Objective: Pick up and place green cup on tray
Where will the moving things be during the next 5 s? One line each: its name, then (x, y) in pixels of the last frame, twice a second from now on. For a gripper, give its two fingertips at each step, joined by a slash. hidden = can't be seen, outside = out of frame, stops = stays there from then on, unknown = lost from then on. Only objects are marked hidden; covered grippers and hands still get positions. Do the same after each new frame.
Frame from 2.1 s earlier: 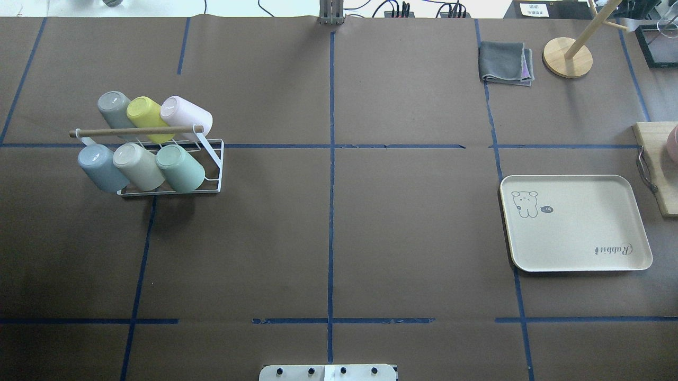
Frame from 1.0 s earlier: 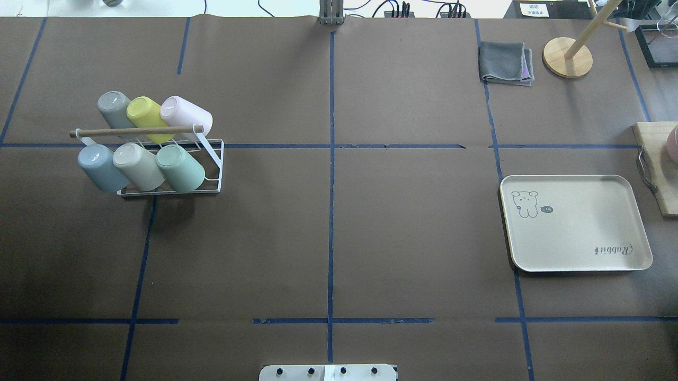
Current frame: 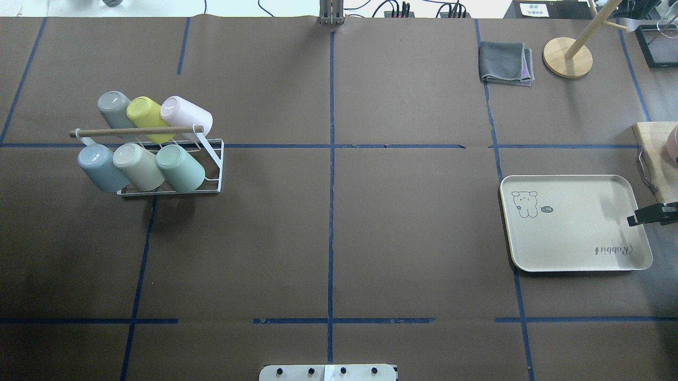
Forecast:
cream rabbit tray: (575, 223) (575, 223) (575, 223) (575, 225) (565, 222) (529, 206) (441, 183) (363, 192) (331, 215) stops
robot's right gripper: (624, 225)/(654, 223) (622, 229)/(646, 228) (625, 231)/(642, 230) (629, 230)/(631, 229) (619, 224)/(621, 224) (578, 199)/(580, 200) (496, 190)/(498, 190) (411, 214)/(413, 214) (398, 232)/(400, 232) (399, 232)/(401, 232) (401, 219)/(414, 221)

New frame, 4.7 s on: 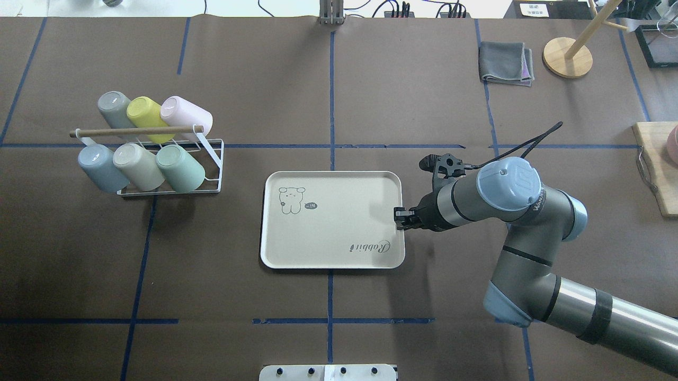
robot's left gripper: outside outside outside outside outside outside outside outside outside outside/(12, 56) (60, 34)/(81, 73)
robot's right gripper: (400, 230)/(402, 230) (411, 202)/(435, 206) (463, 163)/(497, 165) (579, 138)/(615, 129) outside outside outside stops

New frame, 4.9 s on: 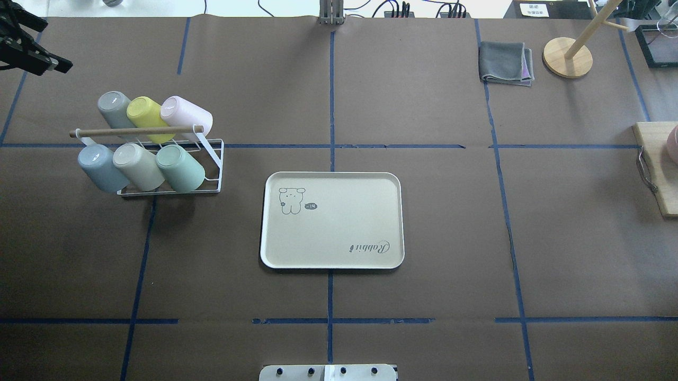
robot's left gripper: (42, 28)/(65, 66) (100, 49)/(118, 91) (129, 72)/(141, 122) (133, 72)/(126, 125) (133, 90)/(106, 137) (149, 120)/(115, 160) (158, 134)/(122, 170) (166, 143)/(129, 177) (178, 142)/(143, 174) (184, 143)/(151, 175) (189, 145)/(158, 175)

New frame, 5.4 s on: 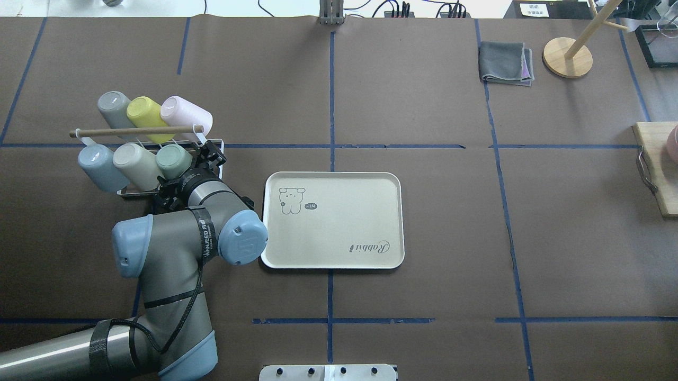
green cup: (180, 168) (180, 168) (180, 168) (179, 166) (176, 163) (165, 145) (138, 127) (119, 125) (146, 145) (230, 167) (294, 174)
robot's left gripper: (191, 148)/(162, 178) (191, 151)/(162, 181) (191, 153)/(163, 183) (189, 154)/(166, 179) (187, 149)/(168, 171) (181, 132)/(160, 155) (159, 118)/(136, 143) (149, 117)/(134, 150) (180, 130)/(189, 167) (234, 144)/(259, 172) (286, 154)/(310, 172)

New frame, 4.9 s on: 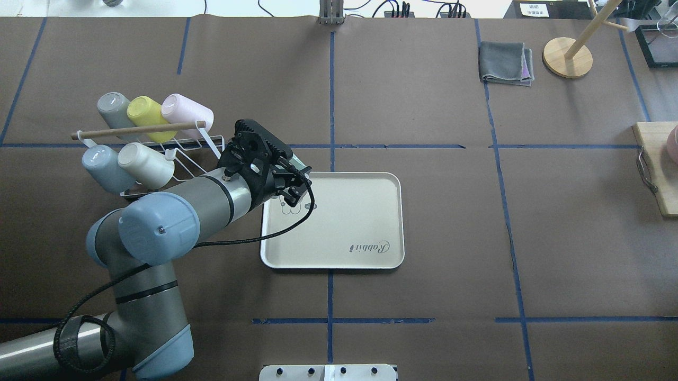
green cup: (289, 171) (309, 179) (323, 182) (326, 185) (327, 186) (332, 181) (329, 182) (333, 185) (332, 192) (328, 198) (323, 204)
robot's left gripper: (280, 149)/(305, 169) (303, 166)/(326, 182) (315, 169)/(341, 187) (318, 172)/(344, 190) (317, 174)/(344, 193) (316, 174)/(344, 194) (316, 174)/(343, 194) (318, 176)/(346, 195) (320, 181)/(348, 201) (318, 179)/(349, 203) (316, 175)/(347, 203)

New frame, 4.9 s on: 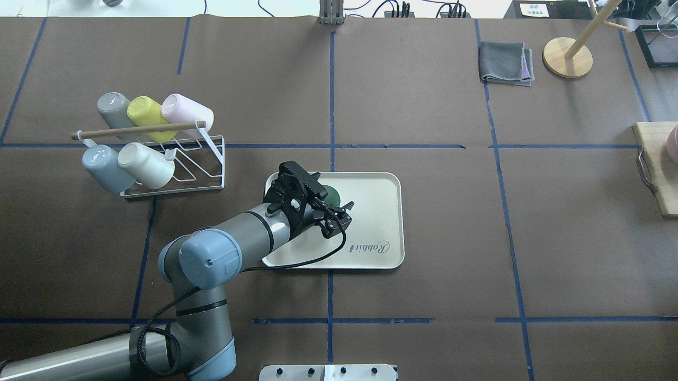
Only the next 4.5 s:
robot's left gripper: (318, 176)/(349, 203) (302, 163)/(333, 192) (250, 127)/(277, 168) (172, 86)/(192, 134) (69, 59)/(97, 102) outside outside outside outside outside

